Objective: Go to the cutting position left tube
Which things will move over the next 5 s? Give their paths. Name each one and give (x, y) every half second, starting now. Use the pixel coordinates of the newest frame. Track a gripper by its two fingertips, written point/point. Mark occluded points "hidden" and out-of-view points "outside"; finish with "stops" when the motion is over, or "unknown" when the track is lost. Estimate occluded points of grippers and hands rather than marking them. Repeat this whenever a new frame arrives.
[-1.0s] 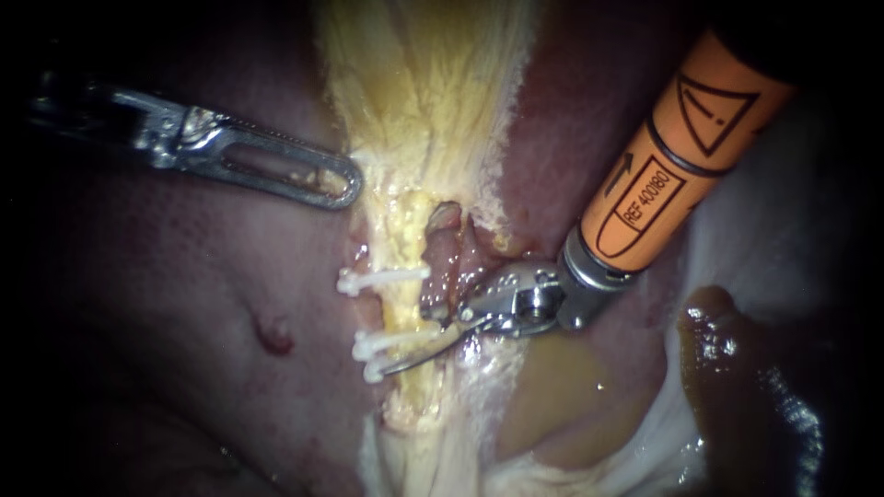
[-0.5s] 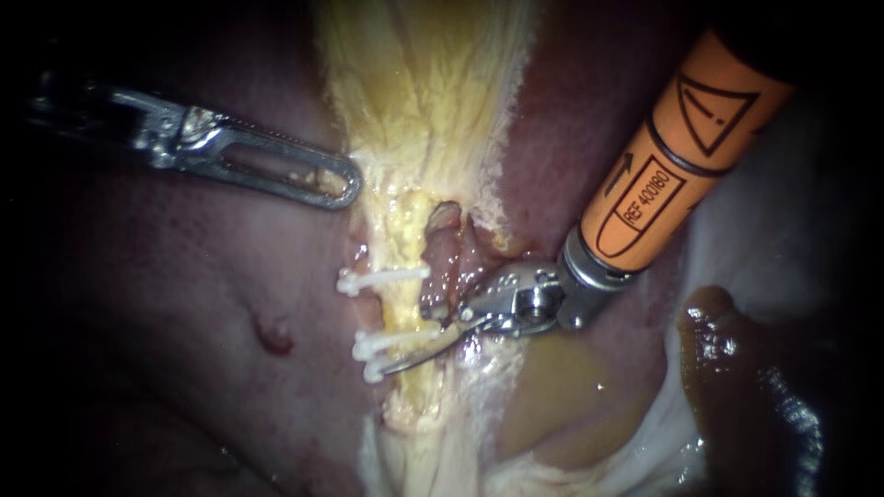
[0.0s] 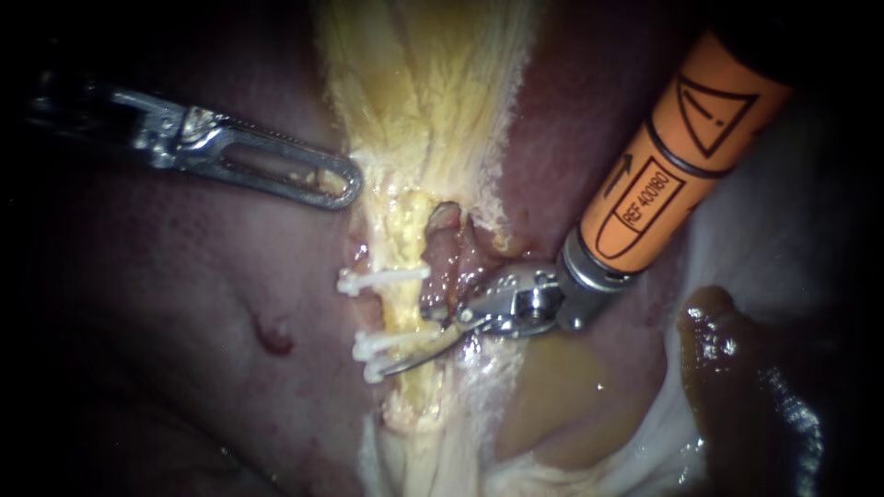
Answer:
right gripper: (383, 374)/(385, 309) (421, 365)/(415, 305) (454, 355)/(450, 295) (473, 352)/(467, 288) (483, 356)/(470, 290) (468, 358)/(454, 295) (446, 347)/(438, 286) (430, 340)/(424, 279) (398, 359)/(392, 300) (347, 370)/(345, 306) (337, 377)/(329, 311)

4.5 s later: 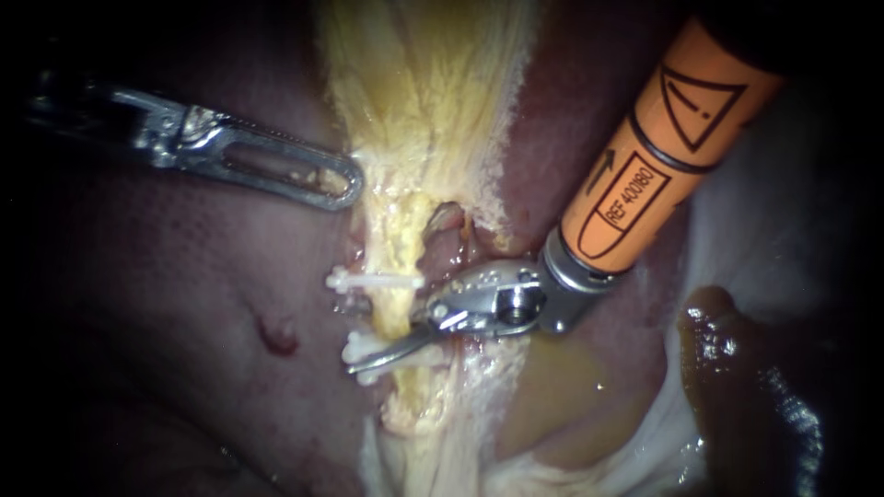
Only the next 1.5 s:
right gripper: (347, 370)/(345, 306) (337, 377)/(329, 311) (326, 385)/(313, 315) (316, 392)/(297, 319)

